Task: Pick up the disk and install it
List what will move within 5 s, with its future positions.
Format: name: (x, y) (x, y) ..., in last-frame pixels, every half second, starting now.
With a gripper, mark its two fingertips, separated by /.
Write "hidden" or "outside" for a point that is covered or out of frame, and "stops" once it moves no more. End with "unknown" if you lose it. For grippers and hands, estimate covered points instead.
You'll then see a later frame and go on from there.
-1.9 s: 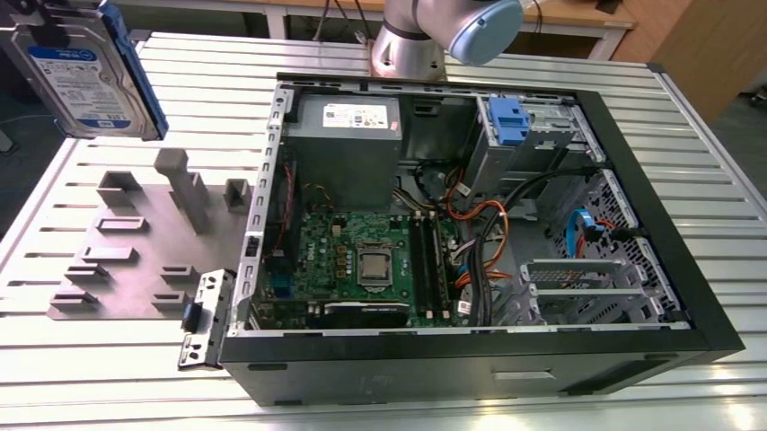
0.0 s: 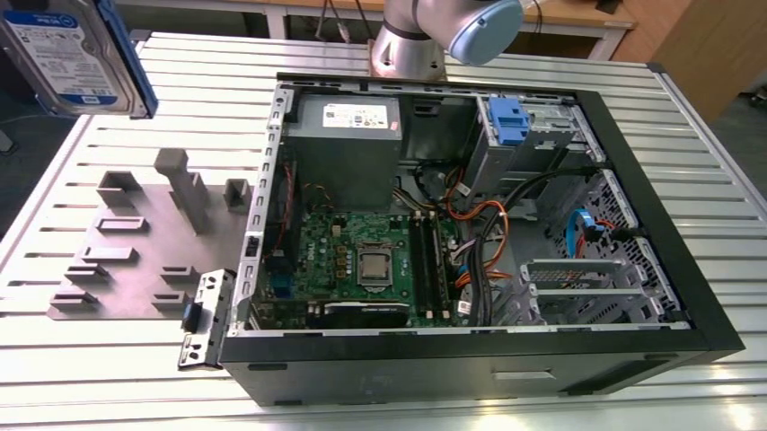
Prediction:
hard disk in blue caddy: (68, 50) (67, 47) (65, 44) (71, 44) (77, 44) (83, 44) (89, 44) (105, 46) (120, 47) (131, 47) (135, 46)
gripper: outside/(35, 13) outside/(29, 3) outside/(29, 3) outside/(29, 2) outside/(34, 3) outside/(44, 3) outside/(59, 4) outside/(75, 5) outside/(91, 6) outside/(106, 7) outside/(107, 5)

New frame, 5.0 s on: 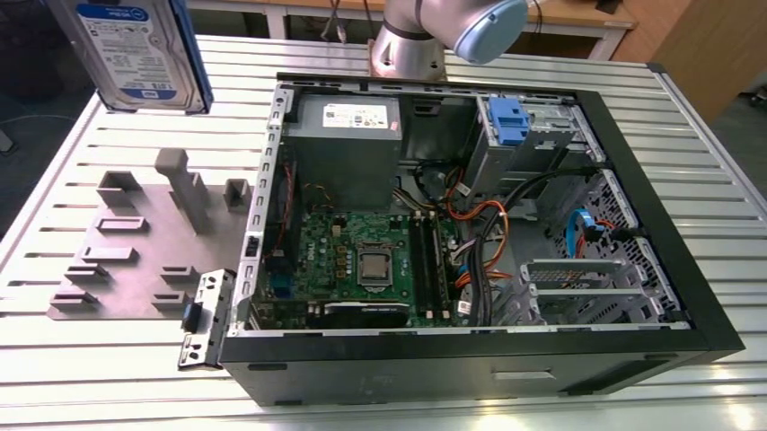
hard disk in blue caddy: (135, 46) (133, 41) (132, 38) (132, 36) (133, 36) (143, 36) (159, 37) (177, 38) (197, 39) (217, 40) (237, 41)
gripper: outside/(107, 5) outside outside outside outside outside outside outside outside outside outside/(223, 1)

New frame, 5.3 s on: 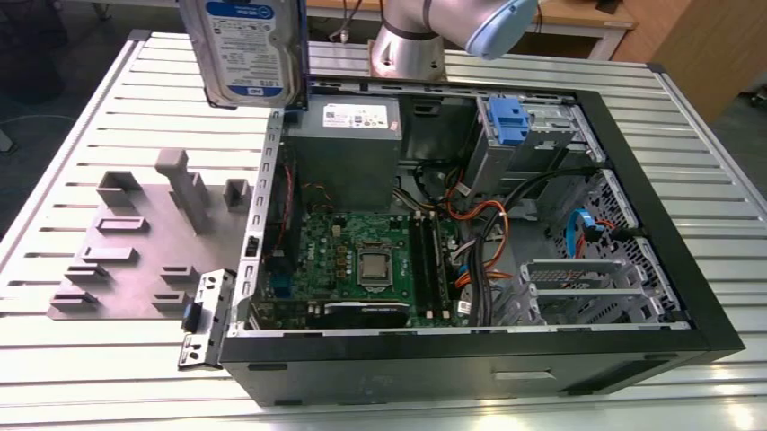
hard disk in blue caddy: (249, 42) (271, 43) (292, 44) (313, 45) (335, 46) (358, 48) (381, 50) (403, 52) (424, 53) (442, 55) (458, 56)
gripper: outside/(237, 2) outside/(260, 3) outside/(284, 5) outside/(307, 6) outside/(332, 8) outside/(357, 9) outside/(382, 10) outside/(407, 12) outside/(431, 13) (447, 1)/(450, 14) (462, 1)/(465, 15)

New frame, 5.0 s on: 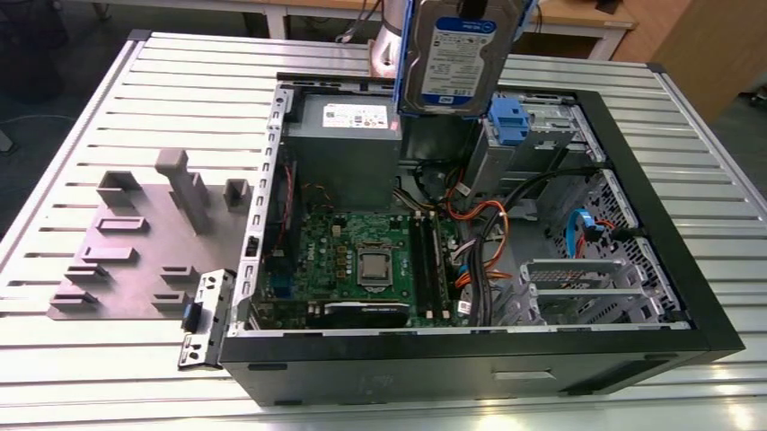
hard disk in blue caddy: (458, 56) (458, 56) (458, 57) (458, 59) (459, 60) (460, 65) (462, 72) (465, 79) (467, 84) (469, 92) (472, 100)
gripper: (462, 1)/(465, 15) (462, 2)/(466, 15) (462, 2)/(466, 15) (462, 2)/(466, 15) (463, 4)/(467, 19) (465, 9)/(469, 24) (467, 16)/(471, 31) (470, 23)/(474, 39) (472, 30)/(477, 47) (474, 37)/(479, 54) (477, 45)/(482, 63)

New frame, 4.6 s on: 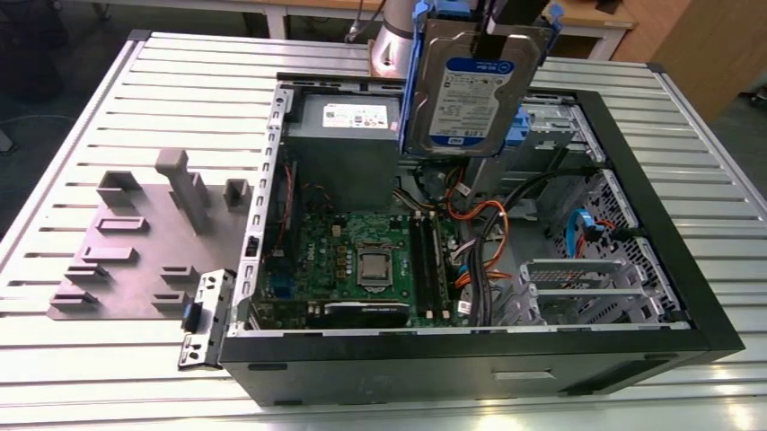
hard disk in blue caddy: (470, 93) (473, 101) (476, 109) (480, 117) (483, 127) (487, 140) (490, 153) (494, 167) (497, 180) (499, 187) (501, 194)
gripper: (475, 39)/(480, 56) (477, 46)/(483, 64) (480, 54)/(486, 73) (483, 63)/(489, 83) (487, 74)/(493, 95) (490, 84)/(497, 106) (495, 97)/(501, 120) (500, 111)/(507, 137) (505, 127)/(513, 154) (510, 142)/(518, 171) (513, 151)/(522, 182)

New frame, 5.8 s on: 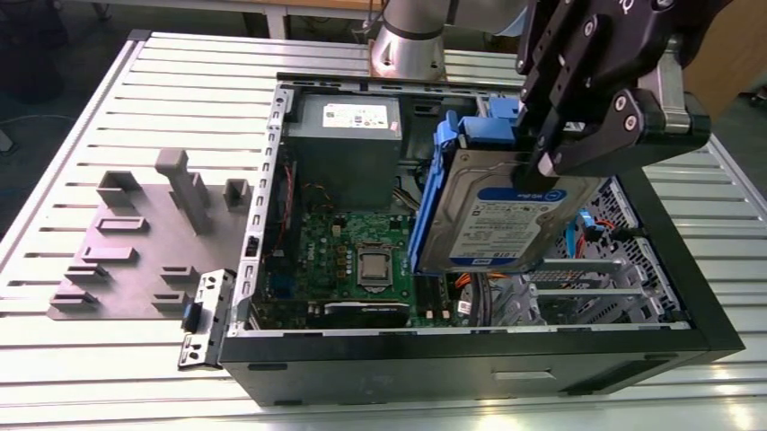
hard disk in blue caddy: (505, 206) (505, 207) (504, 208) (503, 211) (512, 211) (520, 212) (523, 212) (530, 213) (541, 213) (556, 213) (568, 213)
gripper: (514, 153)/(523, 184) (514, 154)/(523, 184) (513, 156)/(522, 186) (513, 159)/(522, 190) (521, 161)/(530, 191) (532, 162)/(542, 192) (534, 162)/(544, 192) (540, 162)/(550, 192) (554, 162)/(565, 192) (571, 163)/(583, 193) (589, 164)/(602, 193)

